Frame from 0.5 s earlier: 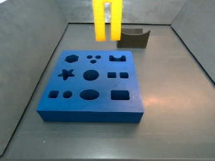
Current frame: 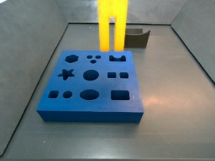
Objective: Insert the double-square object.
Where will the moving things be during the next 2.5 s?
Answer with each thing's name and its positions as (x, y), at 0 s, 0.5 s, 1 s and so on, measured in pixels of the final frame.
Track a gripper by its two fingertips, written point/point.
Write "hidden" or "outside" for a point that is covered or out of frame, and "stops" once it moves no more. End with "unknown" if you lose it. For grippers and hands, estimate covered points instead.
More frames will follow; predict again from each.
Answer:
yellow double-square peg: (113, 12) (122, 30) (128, 38) (125, 46) (121, 49) (120, 59)
gripper: outside (133, 14)/(114, 13) (139, 24)/(121, 23) (136, 34)/(119, 32) (131, 37)/(114, 36) (129, 49)/(113, 48)

